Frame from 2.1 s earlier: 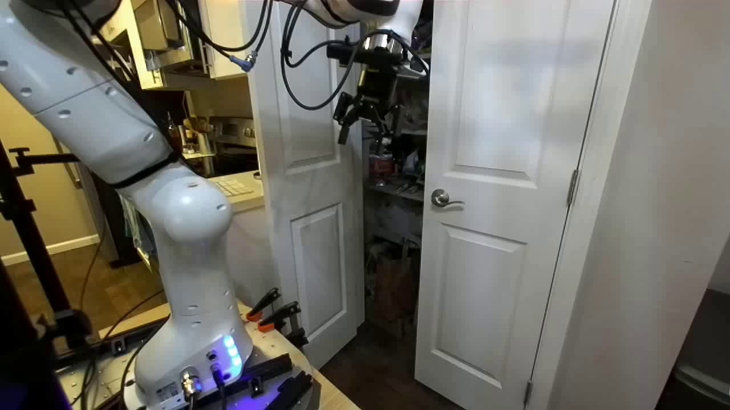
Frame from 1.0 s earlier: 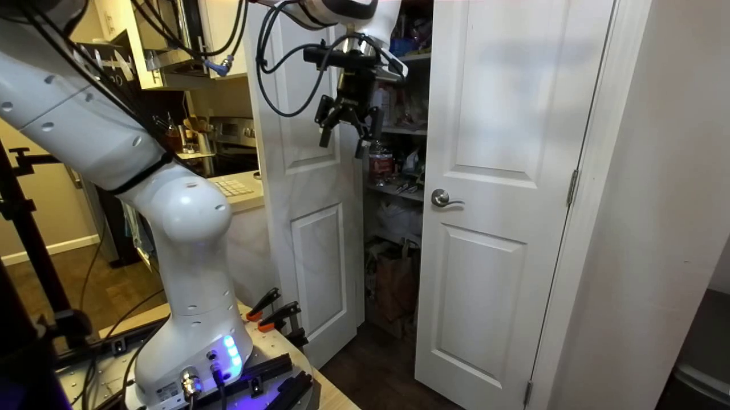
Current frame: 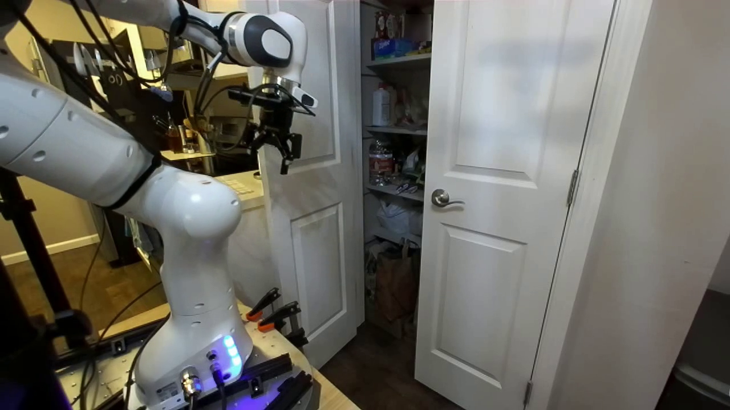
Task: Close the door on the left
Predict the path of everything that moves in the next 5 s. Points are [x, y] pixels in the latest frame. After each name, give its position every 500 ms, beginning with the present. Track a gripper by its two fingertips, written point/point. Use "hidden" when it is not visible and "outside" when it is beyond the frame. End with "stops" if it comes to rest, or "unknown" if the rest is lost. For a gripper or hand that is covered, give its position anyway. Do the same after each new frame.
gripper: [283, 175]/[255, 167] [269, 170]/[240, 164] [270, 171]/[241, 164] [267, 169]/[237, 164] [249, 163]/[224, 159] [242, 153]/[221, 151] [251, 132]/[231, 136] [268, 105]/[250, 113] [269, 104]/[252, 111] [270, 100]/[255, 109] [270, 85]/[258, 99]

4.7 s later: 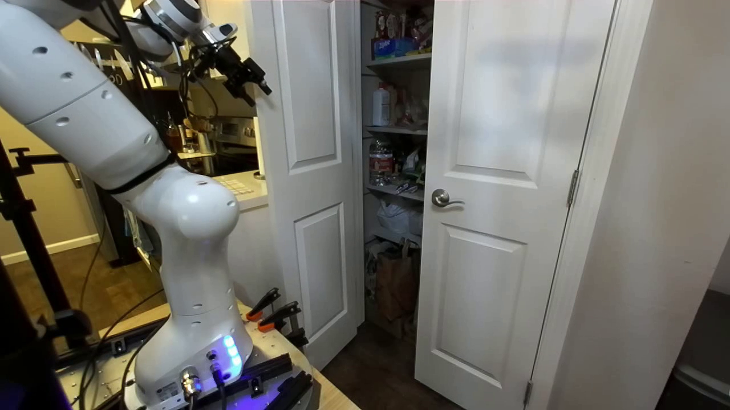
white panel door: [313, 177] [313, 177] [313, 177] [313, 177] [313, 177] [313, 177] [317, 179] [326, 180] [332, 182] stops
gripper: [269, 94]/[255, 105] [268, 84]/[258, 99] [259, 90]/[246, 102] [256, 83]/[242, 92] [268, 92]/[254, 101] [278, 99]/[265, 109] [282, 97]/[271, 110] [286, 82]/[282, 100] [264, 99]/[261, 115] [237, 127]/[225, 132] [260, 128]/[241, 137]

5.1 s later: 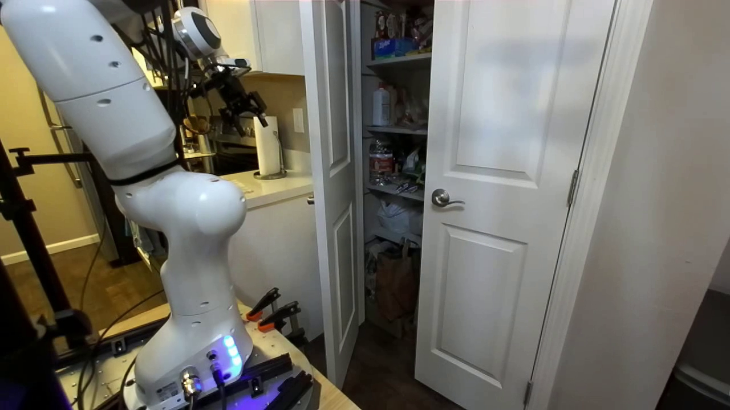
white panel door: [333, 182] [333, 182] [333, 182] [333, 182] [335, 183] [341, 185] [349, 186] [362, 187] [369, 187] stops
gripper: [265, 127]/[245, 136] [283, 115]/[264, 129] [284, 113]/[265, 127] [294, 111]/[276, 126] [312, 104]/[296, 122] [326, 94]/[312, 115] [339, 98]/[325, 118] [362, 95]/[348, 116] [374, 100]/[360, 119] [382, 107]/[368, 126] [382, 106]/[368, 125]

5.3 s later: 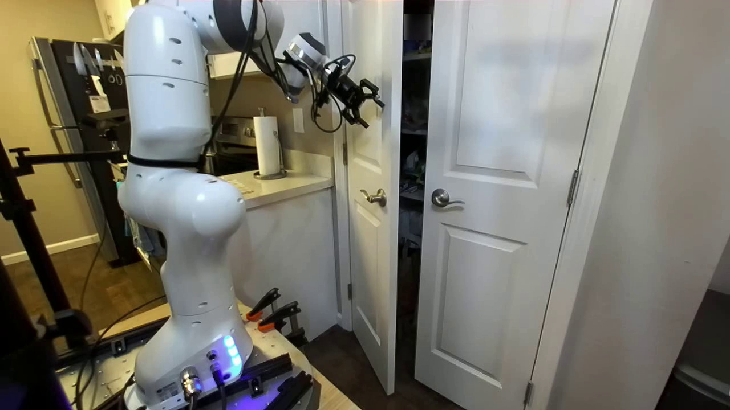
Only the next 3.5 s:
gripper: [383, 106]/[369, 126] [395, 109]/[381, 129] [407, 113]/[394, 133] [421, 109]/[408, 130] [425, 109]/[413, 130] [418, 114]/[404, 133] [411, 119]/[397, 137] [405, 124]/[389, 141]

